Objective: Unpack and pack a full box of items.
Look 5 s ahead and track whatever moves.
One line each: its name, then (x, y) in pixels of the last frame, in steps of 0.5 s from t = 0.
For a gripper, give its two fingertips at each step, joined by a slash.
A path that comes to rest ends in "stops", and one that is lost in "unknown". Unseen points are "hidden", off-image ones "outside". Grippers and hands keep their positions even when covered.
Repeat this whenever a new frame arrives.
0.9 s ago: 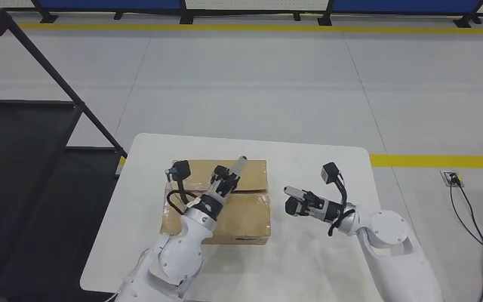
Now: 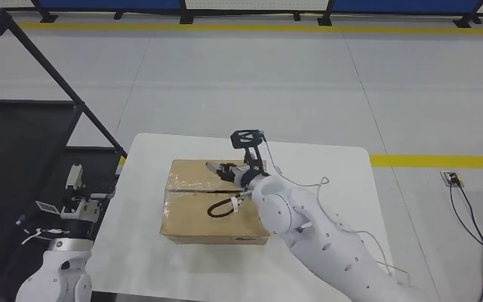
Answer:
clear packing tape strip: (194, 185) (194, 185) (194, 185) (197, 182) (200, 179) (197, 178) (193, 178) (193, 177) (197, 178) (203, 180) (209, 182)
robot's left gripper: (108, 185)/(76, 165) (104, 188)/(68, 170) (104, 187)/(68, 169) (110, 186)/(77, 166) (123, 186)/(98, 166) (145, 186)/(129, 164) (171, 182)/(166, 159) (175, 186)/(171, 164) stops
robot's right gripper: (206, 164)/(248, 158) (213, 163)/(240, 157) (224, 160)/(225, 160) (227, 157)/(227, 157) (225, 161)/(225, 161) (212, 168)/(212, 168) (207, 165)/(208, 165) (207, 166)/(207, 166) (212, 167)/(220, 170) (217, 164)/(234, 170) (232, 165)/(250, 174)

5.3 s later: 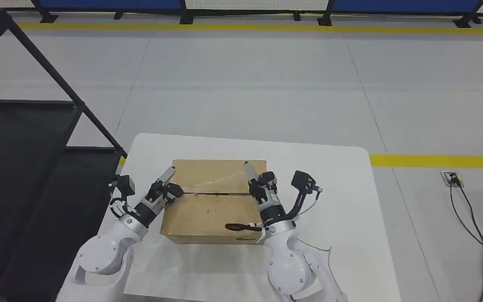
clear packing tape strip: (212, 183) (206, 185) (213, 190) (215, 192) stops
robot's left gripper: (178, 188)/(173, 167) (175, 189)/(168, 168) (172, 189)/(163, 168) (172, 188)/(163, 166) (157, 185)/(141, 164) (140, 189)/(118, 168) (139, 191)/(117, 170) (142, 191)/(120, 170) (145, 190)/(125, 168) (147, 189)/(128, 168) (149, 187)/(132, 166)
robot's right gripper: (245, 162)/(265, 175) (211, 157)/(240, 168) (199, 157)/(231, 176) (207, 170)/(238, 188) (201, 167)/(227, 185) (184, 172)/(209, 189) (159, 178)/(185, 194) (162, 173)/(190, 190) (188, 170)/(215, 187) (218, 158)/(241, 180) (236, 159)/(257, 183)

